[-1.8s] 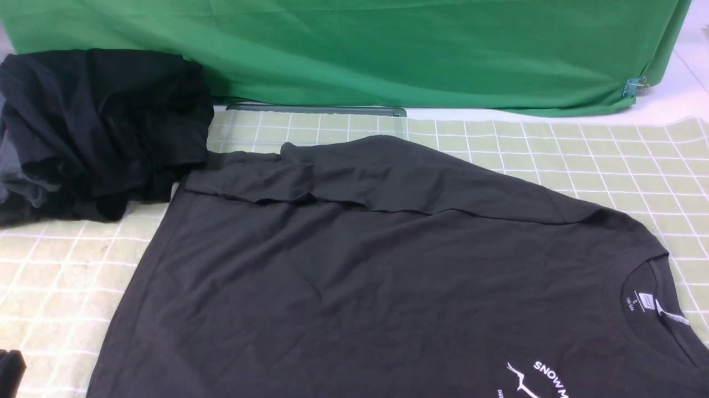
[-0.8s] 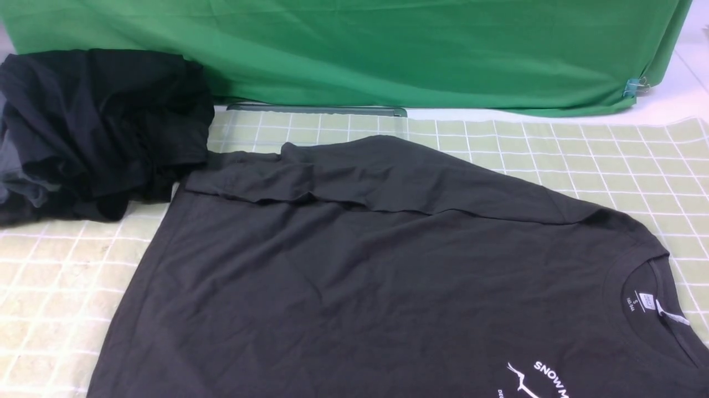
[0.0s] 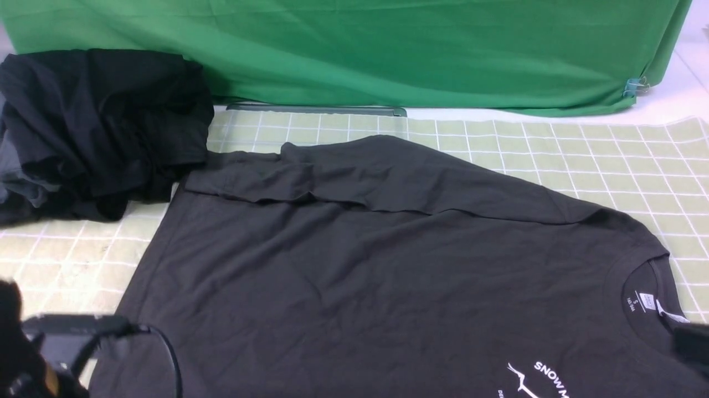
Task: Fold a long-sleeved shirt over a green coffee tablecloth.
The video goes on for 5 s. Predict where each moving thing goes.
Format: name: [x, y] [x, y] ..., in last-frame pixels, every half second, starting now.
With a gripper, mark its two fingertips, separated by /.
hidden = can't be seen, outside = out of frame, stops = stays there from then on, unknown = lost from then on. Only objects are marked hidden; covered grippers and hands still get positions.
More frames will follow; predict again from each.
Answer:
robot's left gripper: outside outside outside [174, 271]/[176, 271] [166, 226]/[168, 226] [164, 239]/[166, 239] [165, 240]/[167, 240] [166, 251]/[168, 251] [172, 264]/[175, 264] [128, 212]/[180, 215] [186, 188]/[226, 181]
robot's right gripper: [695, 334]/[696, 334] [615, 350]/[617, 349] [613, 342]/[616, 341] [612, 348]/[614, 348] outside/[602, 393] outside outside outside outside outside outside

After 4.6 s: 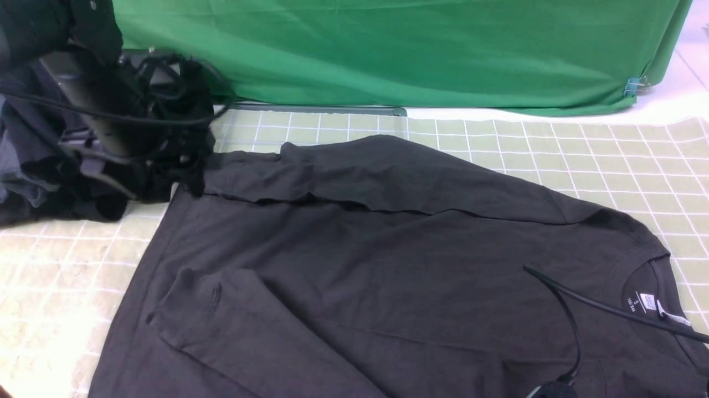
dark long-sleeved shirt: [372, 284] [372, 284] [372, 286] [372, 287] [371, 291] [369, 294] stops
robot's left gripper: [141, 191]/[195, 191] [191, 193]/[231, 184] [213, 192]/[229, 187] [205, 164]/[207, 164] [180, 250]/[182, 250] [151, 351]/[155, 350] outside/[134, 393] outside outside outside outside
robot's right gripper: outside outside outside outside [512, 393]/[545, 361] [554, 332]/[592, 306] [622, 300]/[663, 282] [595, 292]/[634, 273] [593, 295]/[631, 276] [593, 310]/[630, 288] outside

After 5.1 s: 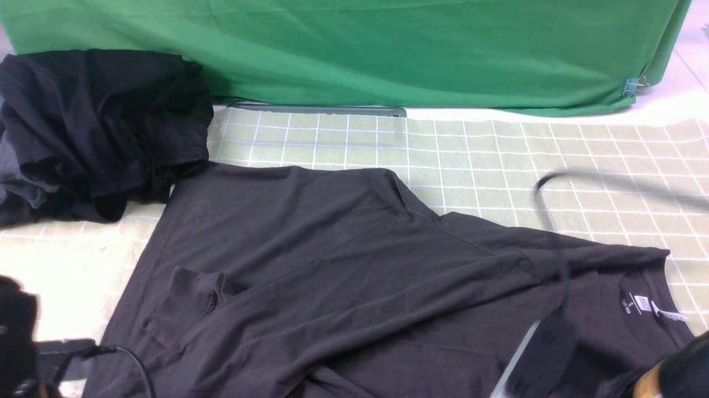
dark long-sleeved shirt: [366, 297] [361, 296] [356, 295] [363, 267] [380, 256] [388, 258] [388, 258] [388, 258] [374, 243] [369, 235] [364, 226]
robot's left gripper: outside outside [51, 391]/[53, 391] [133, 161]/[135, 161] [141, 137]/[141, 137] [177, 155]/[178, 155] [137, 217]/[156, 216] [152, 232]/[178, 231] [162, 140]/[164, 140] [162, 138]/[164, 139] [155, 143]/[157, 143]
robot's right gripper: outside outside outside [521, 207]/[523, 204] [453, 185]/[455, 183] [447, 193]/[456, 186] [452, 211]/[470, 198] [448, 212]/[467, 199] [448, 211]/[467, 198] [431, 183]/[462, 167] [436, 190]/[439, 188]

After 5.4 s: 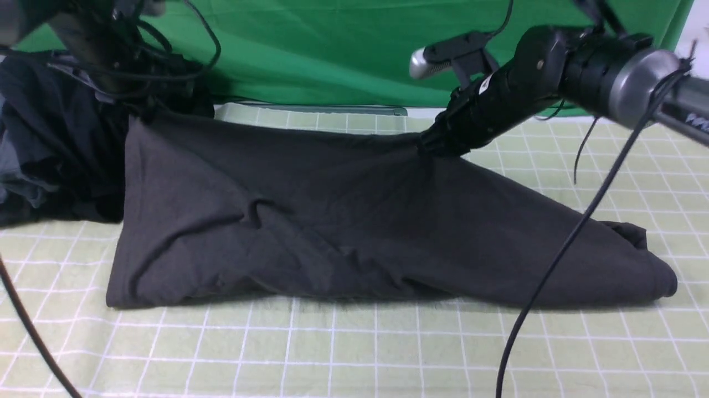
dark long-sleeved shirt: [361, 219] [361, 231] [362, 236] [364, 236] [365, 236] [366, 237] [366, 237] [367, 237] [391, 251] [397, 254] [397, 254]
robot's left gripper: [146, 111]/[148, 112] [134, 116]/[164, 122] [179, 121]/[185, 121] [195, 272]/[195, 272] [190, 276]/[190, 276] [190, 275]/[190, 275] [177, 228]/[177, 228] [183, 274]/[184, 274] [172, 272]/[172, 272] [195, 238]/[195, 238] [238, 262]/[239, 262]
robot's right gripper: [434, 147]/[436, 146] [427, 139]/[460, 125] [643, 161]/[646, 160] [603, 230]/[633, 227] [617, 230]/[619, 230] [631, 212]/[643, 210] [674, 244]/outside [633, 278]/[660, 280] outside [702, 254]/outside [498, 244]/[499, 244]

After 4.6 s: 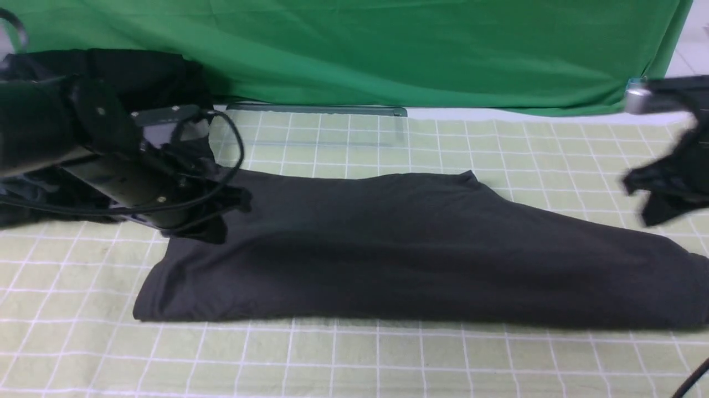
dark long-sleeved shirt: [397, 254] [397, 254] [397, 254] [397, 254] [400, 254] [406, 252] [367, 252] [351, 255] stops
robot's left gripper: [218, 235]/[218, 235] [235, 263]/[235, 263] [213, 216]/[214, 216] [216, 290]/[216, 290] [187, 221]/[187, 221] [127, 205]/[128, 205] [135, 211]/[135, 211] [135, 211]/[135, 211] [181, 210]/[181, 209] [252, 204]/[258, 204] [261, 224]/[291, 222]
robot's right gripper: [653, 222]/[665, 221] [501, 253]/[502, 253] [678, 244]/[683, 244] [666, 287]/outside [701, 296]/[704, 297] [682, 189]/[684, 189] [359, 190]/[360, 190] [226, 242]/[251, 237] [373, 117]/[381, 114] [535, 227]/[535, 227] [532, 215]/[533, 215]

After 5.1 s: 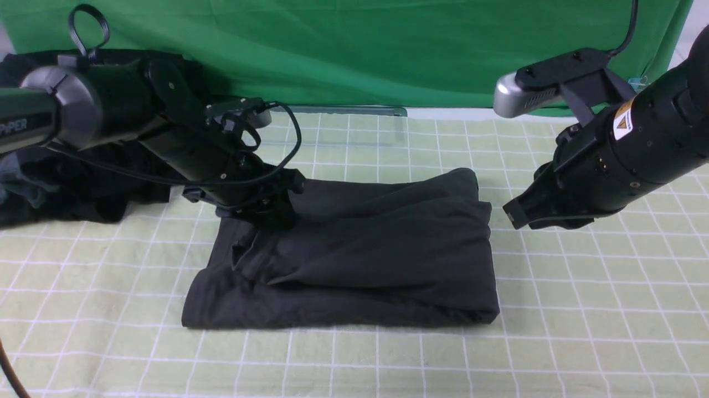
dark long-sleeved shirt: [350, 254] [347, 254] [335, 252] stops
robot's left gripper: [269, 222]/[292, 220] [272, 213]/[273, 213] [220, 221]/[224, 221] [204, 168]/[240, 171] [277, 219]/[299, 227] [288, 224]/[306, 232] [294, 208]/[294, 208] [289, 185]/[290, 186] [285, 229]/[313, 241] [295, 201]/[297, 202] [258, 195]/[266, 198]
robot's right gripper: [532, 215]/[532, 215] [532, 214]/[532, 214] [529, 210]/[529, 209] [523, 209]/[524, 209] [512, 206]/[513, 205] [512, 206]/[513, 206] [512, 206]/[513, 206] [511, 205]/[512, 205] [511, 204]/[512, 204] [510, 204]/[511, 204] [479, 174]/[488, 170]

